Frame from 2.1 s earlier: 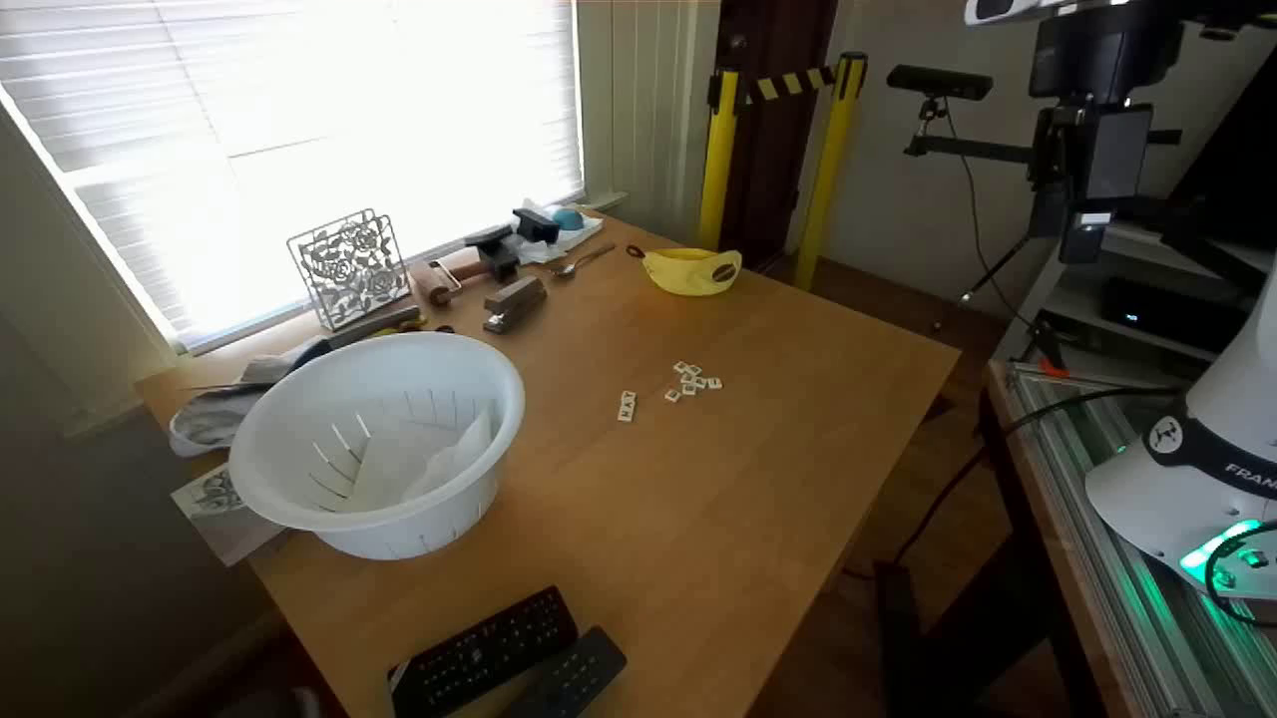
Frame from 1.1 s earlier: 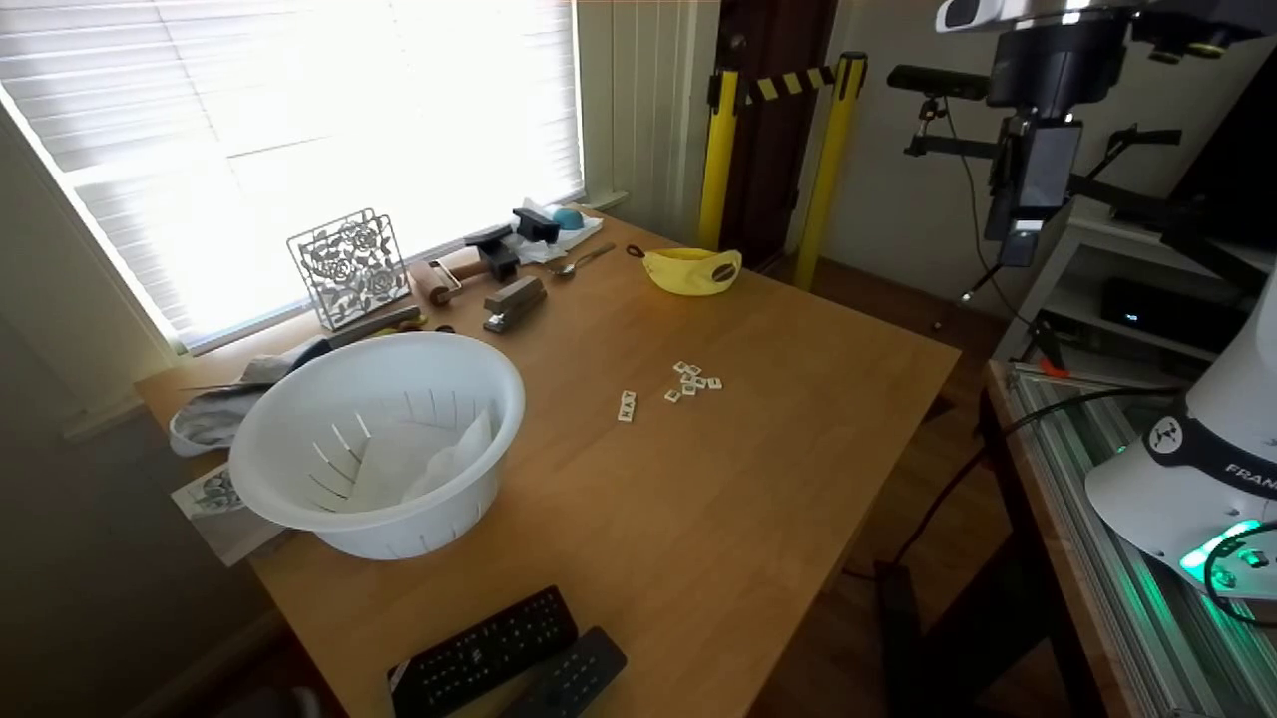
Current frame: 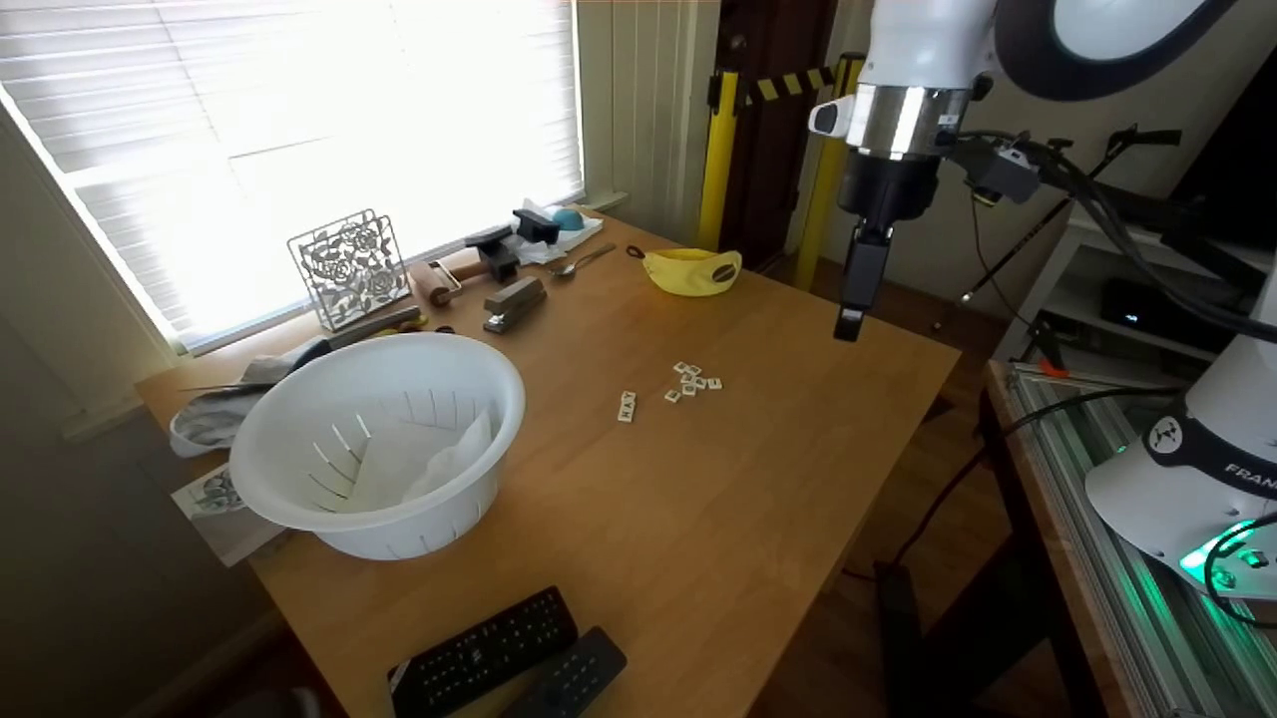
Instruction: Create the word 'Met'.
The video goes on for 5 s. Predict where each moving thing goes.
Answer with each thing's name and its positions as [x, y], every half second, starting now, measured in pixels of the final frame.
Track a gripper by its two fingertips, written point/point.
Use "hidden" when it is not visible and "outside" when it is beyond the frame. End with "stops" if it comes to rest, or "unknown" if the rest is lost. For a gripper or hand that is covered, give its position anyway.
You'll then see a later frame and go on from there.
gripper: [850, 300]/[843, 333] [816, 320]/[808, 355] [801, 324]/[792, 359] [801, 324]/[792, 359] [767, 322]/[759, 354] [736, 325]/[733, 361] [714, 333]/[713, 371] [696, 340]/[694, 377] [682, 359]/[680, 382] [669, 376]/[669, 378] [656, 379]/[656, 380]

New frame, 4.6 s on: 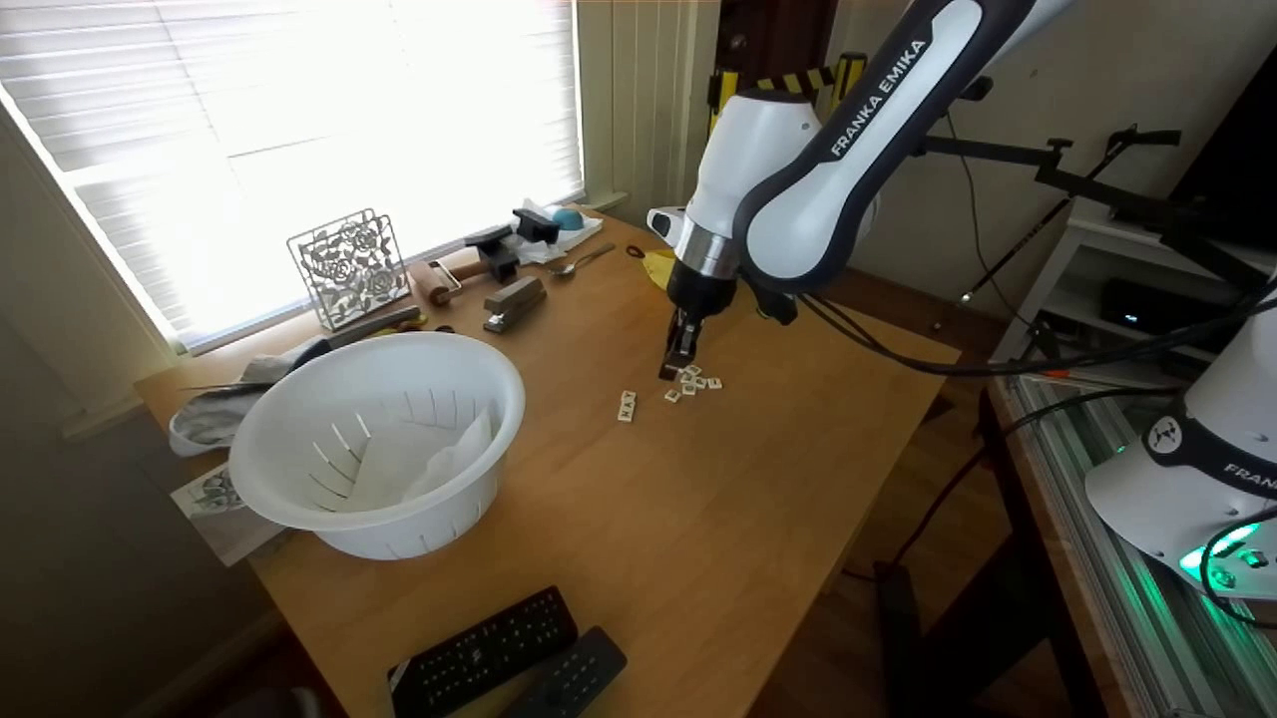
gripper: [666, 377]/[666, 377] [654, 380]/[654, 381] [646, 388]/[646, 389] [642, 393]/[642, 393] [638, 395]/[638, 396] [636, 402]/[636, 402] [637, 406]/[637, 406] [638, 406]/[638, 406] [643, 408]/[643, 408] [630, 407]/[630, 408] [623, 398]/[623, 398]

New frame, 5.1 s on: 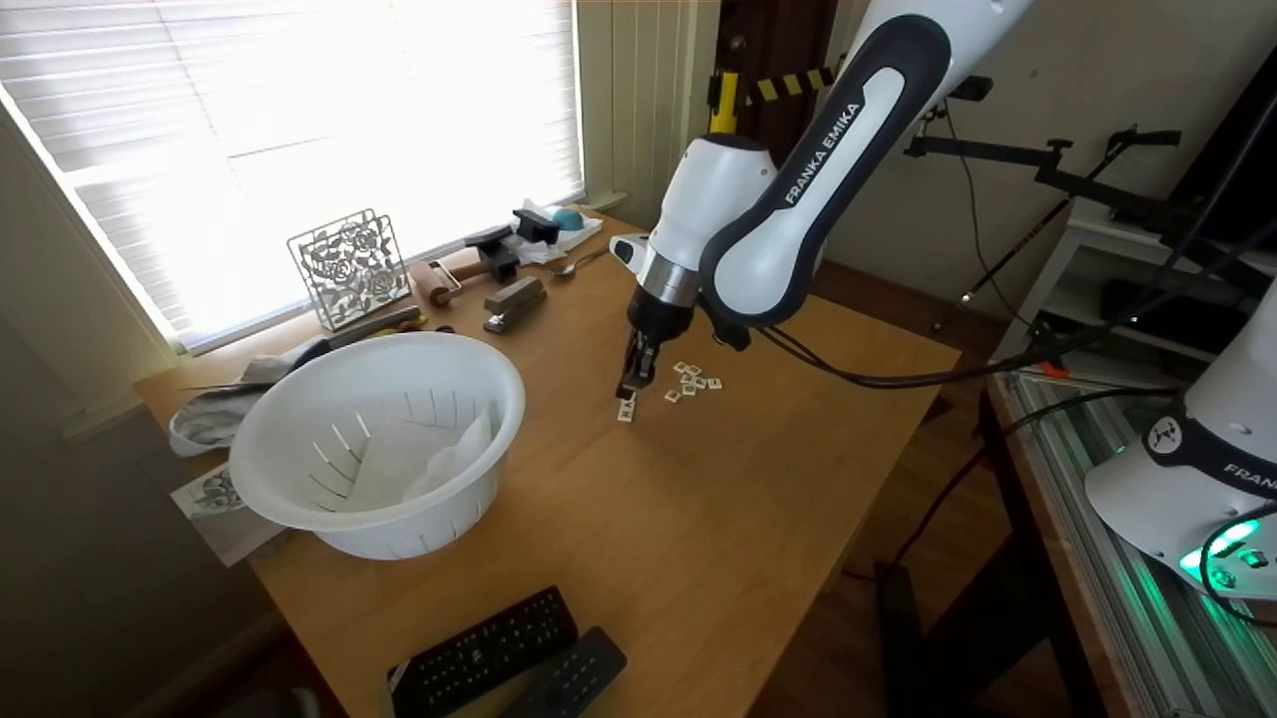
cream letter tile: [626, 405] [626, 405] [628, 405] [633, 406] [646, 409] [659, 412] [672, 414] [686, 416] stops
gripper: [623, 396]/[623, 397] [628, 401]/[628, 401] [631, 404]/[631, 404] [633, 404]/[633, 405] [644, 405]/[644, 405] [666, 410]/[666, 410] [687, 414]/[687, 414] [692, 409]/[692, 409] [681, 385]/[681, 385] [685, 374]/[685, 375] [690, 370]/[691, 371]

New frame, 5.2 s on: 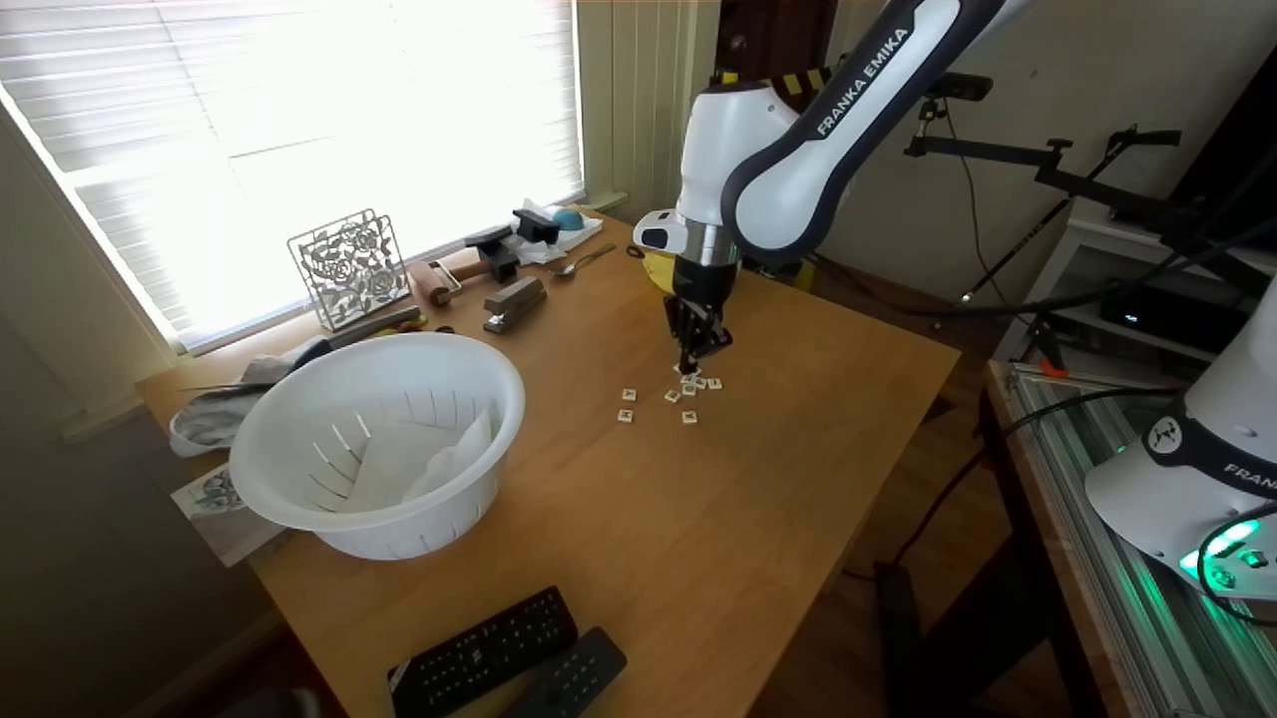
gripper: [687, 371]/[688, 371] [681, 379]/[682, 379] [683, 391]/[683, 391] [680, 390]/[681, 391] stops

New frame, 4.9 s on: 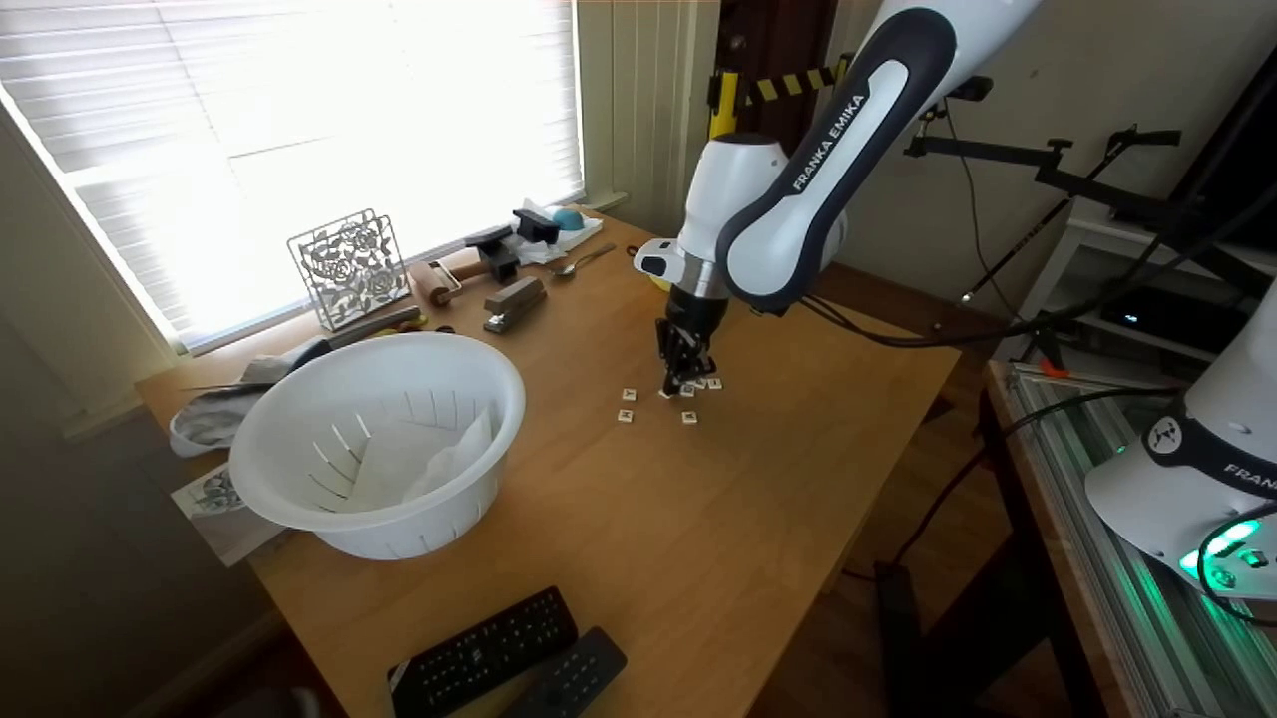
cream letter tile: [666, 393] [663, 399] [661, 402] [654, 404] [646, 405] [640, 405] [634, 405] [629, 405] stops
gripper: [671, 392]/[671, 393] [668, 398]/[668, 399] [664, 403]/[664, 403] [660, 404]/[660, 404] [648, 404]/[648, 404] [643, 403]/[643, 404] [638, 402]/[637, 403] [632, 401]/[632, 401] [632, 401]/[632, 401] [630, 403]/[630, 404] [626, 410]/[626, 411]

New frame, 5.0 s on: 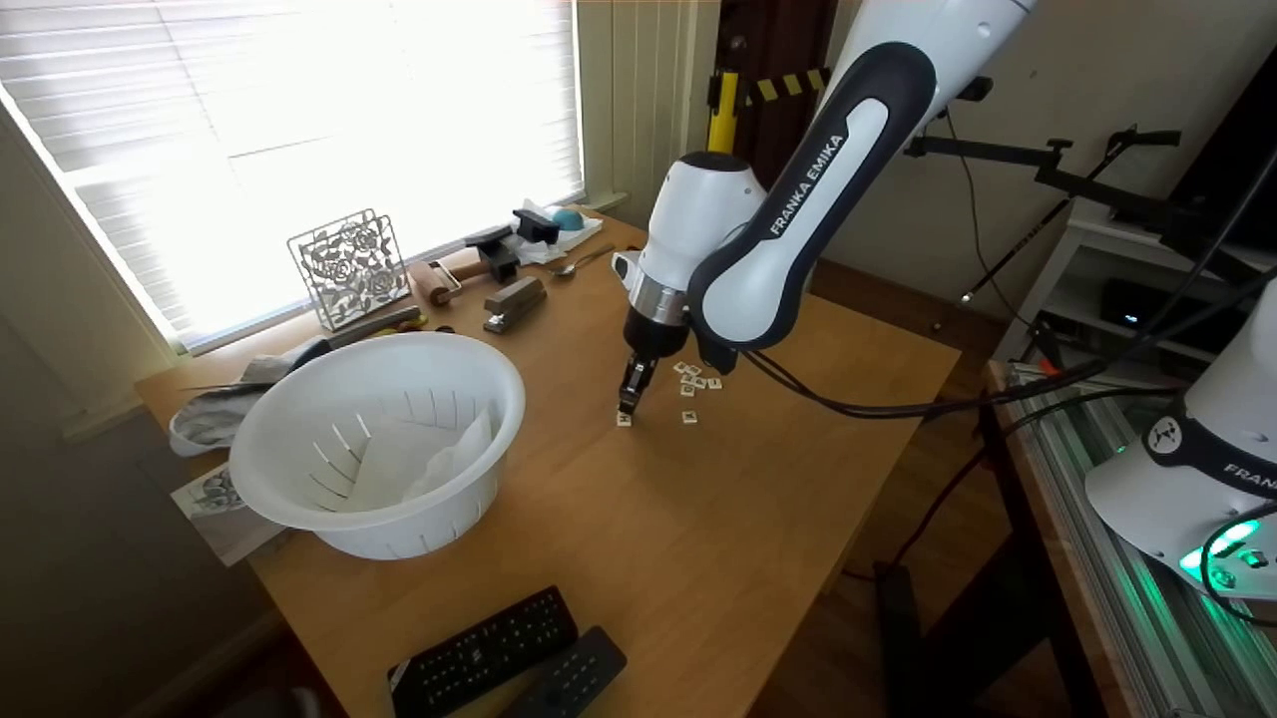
gripper: [626, 410]/[626, 411] [621, 409]/[621, 409] [614, 395]/[613, 396] [626, 387]/[626, 387] [632, 376]/[632, 376] [637, 382]/[637, 383] [631, 385]/[631, 386] [629, 388]/[629, 389] stops

